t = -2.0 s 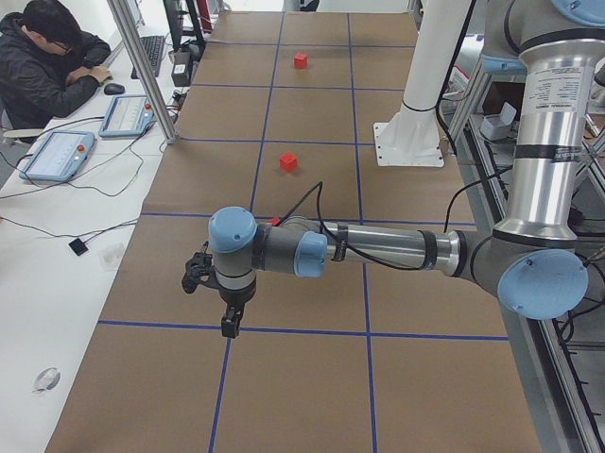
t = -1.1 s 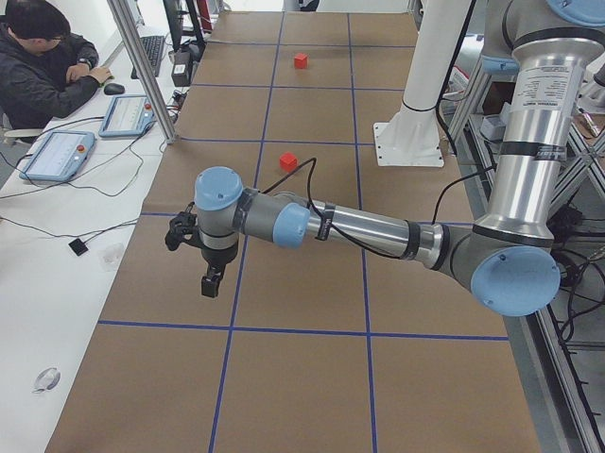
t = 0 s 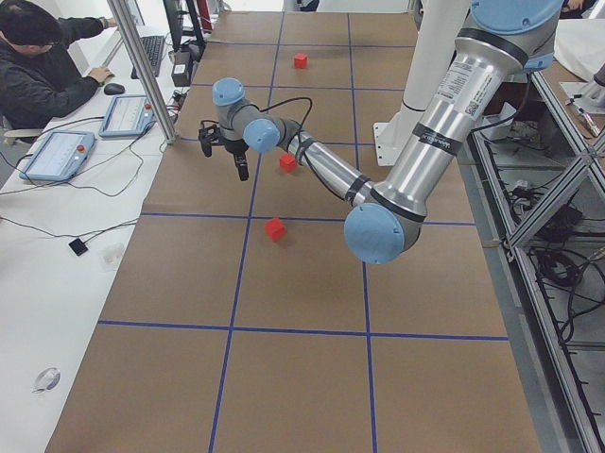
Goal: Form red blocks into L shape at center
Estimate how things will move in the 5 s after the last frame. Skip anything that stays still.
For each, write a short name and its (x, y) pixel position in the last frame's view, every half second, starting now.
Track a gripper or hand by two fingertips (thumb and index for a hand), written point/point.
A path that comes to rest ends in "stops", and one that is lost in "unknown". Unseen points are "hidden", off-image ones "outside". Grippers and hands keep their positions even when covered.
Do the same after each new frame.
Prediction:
red block: (288, 162) (288, 162) (288, 162) (288, 162) (288, 162) (287, 160) (284, 150) (280, 141) (272, 137) (265, 133) (264, 134)
person's left hand (as seen in image): (106, 70)/(113, 75) (106, 70)/(114, 75) (106, 70)/(114, 75) (94, 74)/(98, 79) (78, 79)/(76, 84) (66, 83)/(59, 88) (68, 82)/(61, 88) (69, 82)/(63, 87) stops
person's right hand (as seen in image): (113, 24)/(120, 21) (116, 24)/(123, 20) (116, 23)/(123, 19) (113, 36)/(121, 36) (110, 55)/(118, 58) (107, 69)/(116, 75) stops
robot's left gripper: (252, 174)/(246, 154) (283, 157)/(275, 142) (296, 157)/(286, 143) (293, 161)/(283, 148) (293, 165)/(283, 152) (293, 168)/(283, 156) (290, 163)/(284, 156) (282, 143)/(279, 135) (271, 130)/(271, 122) (264, 138)/(266, 129) (263, 141)/(265, 133)

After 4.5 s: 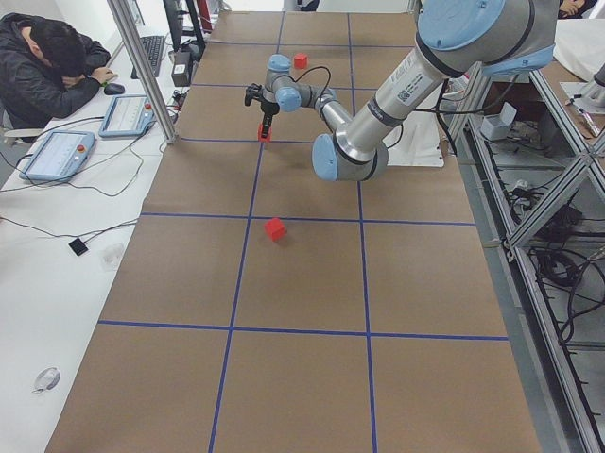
robot's left gripper: (264, 137)/(266, 129) (263, 141)/(265, 133) (262, 139)/(264, 131) (263, 139)/(265, 131) (262, 140)/(264, 130) (260, 131)/(263, 118) (246, 123)/(248, 108) (238, 133)/(240, 116) (235, 141)/(237, 124) stops
robot's right gripper: (301, 6)/outside (301, 6)/outside (301, 6)/outside (301, 6)/outside (301, 6)/outside (298, 4)/outside (296, 5)/outside (298, 21)/(299, 15) (296, 39)/(302, 34) (296, 53)/(302, 46) (297, 59)/(302, 50)

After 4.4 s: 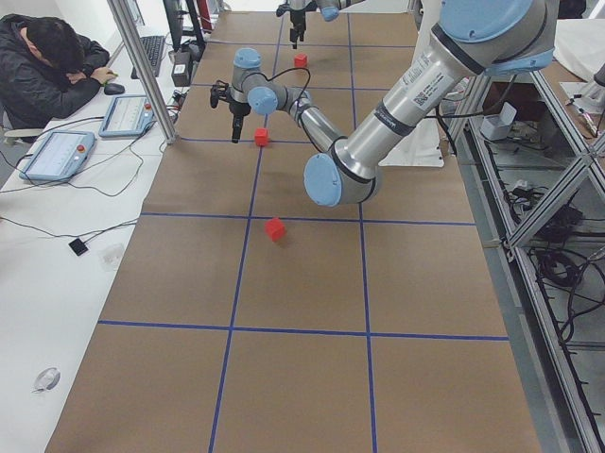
red block: (301, 60) (301, 60) (301, 60) (301, 60) (301, 60) (301, 60) (291, 64) (282, 68) (278, 77) (282, 94) (286, 111)
robot's left gripper: (235, 142)/(237, 126) (235, 143)/(237, 126) (236, 144)/(238, 127) (236, 145)/(239, 129) (236, 147)/(239, 130) (236, 148)/(239, 131) (234, 147)/(237, 131) (228, 163)/(233, 146) (225, 182)/(232, 164) (221, 199)/(229, 180) (225, 210)/(233, 190)
robot's right gripper: (296, 50)/(303, 43) (296, 57)/(302, 49) (298, 62)/(304, 53) (298, 64)/(304, 56) (297, 64)/(303, 55) (297, 66)/(303, 58) (292, 64)/(295, 60) (278, 62)/(279, 59) (279, 83)/(279, 77) (288, 104)/(287, 97) (286, 118)/(285, 110)

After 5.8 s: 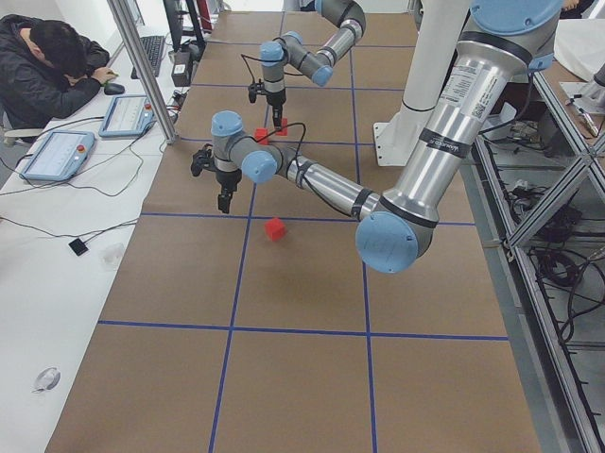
red block: (281, 126) (279, 129) (276, 131) (274, 133) (273, 134) stops
robot's right gripper: (280, 131)/(281, 124) (277, 135)/(278, 127) (275, 136)/(276, 129) (273, 137)/(274, 129) (272, 137)/(273, 129) stops

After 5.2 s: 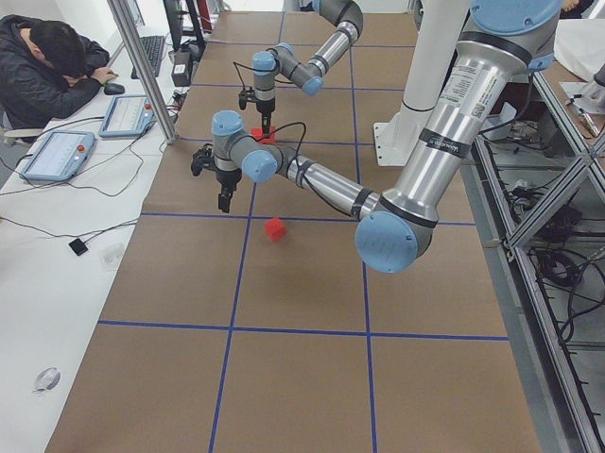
person's right hand (as seen in image): (108, 70)/(117, 76) (108, 70)/(117, 76) (108, 70)/(117, 76) (108, 70)/(117, 76) (108, 70)/(117, 76) (108, 70)/(117, 76) (107, 70)/(117, 75) (107, 70)/(116, 75) (104, 68)/(113, 72) (102, 65)/(110, 69) (99, 63)/(107, 67)
robot's left gripper: (226, 211)/(233, 191) (226, 212)/(234, 191) (227, 212)/(234, 192) (242, 223)/(244, 202) (259, 228)/(256, 209) (263, 234)/(258, 214) (264, 235)/(258, 216) (268, 236)/(262, 217) (274, 240)/(267, 221) (275, 240)/(269, 223) (274, 232)/(271, 221)
robot's right gripper: (267, 138)/(268, 130) (267, 139)/(268, 126) (262, 132)/(264, 119) (257, 109)/(260, 98) (257, 103)/(261, 92) stops

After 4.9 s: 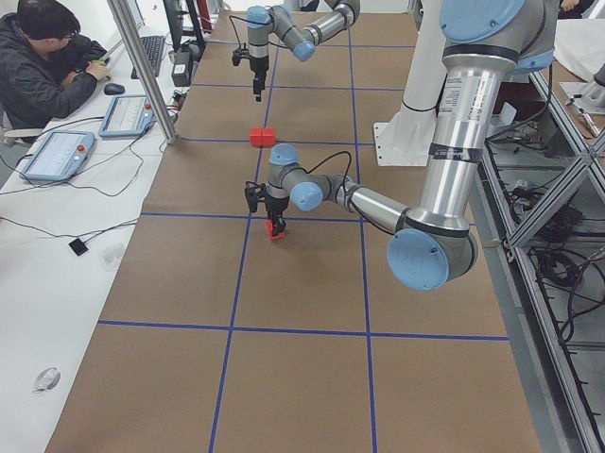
red block: (275, 228) (267, 202) (258, 176) (251, 154) (250, 148) (247, 149) (242, 155) (242, 151) (241, 146) (243, 143) (246, 141)
robot's left gripper: (274, 234)/(270, 224) (272, 214)/(270, 203) (255, 178)/(258, 168) (246, 157)/(249, 148) (247, 151)/(249, 142) (246, 157)/(243, 148) (243, 162)/(236, 154) (244, 155)/(235, 149) (246, 151)/(236, 147) (253, 146)/(241, 143) (255, 145)/(243, 143)
robot's right gripper: (260, 102)/(263, 91) (260, 102)/(264, 91) (260, 102)/(264, 91) (261, 102)/(264, 92) (259, 99)/(262, 90) (256, 95)/(260, 85) (254, 92)/(258, 82) (255, 91)/(258, 82) (256, 91)/(260, 82) (254, 83)/(259, 73) (253, 75)/(259, 67)

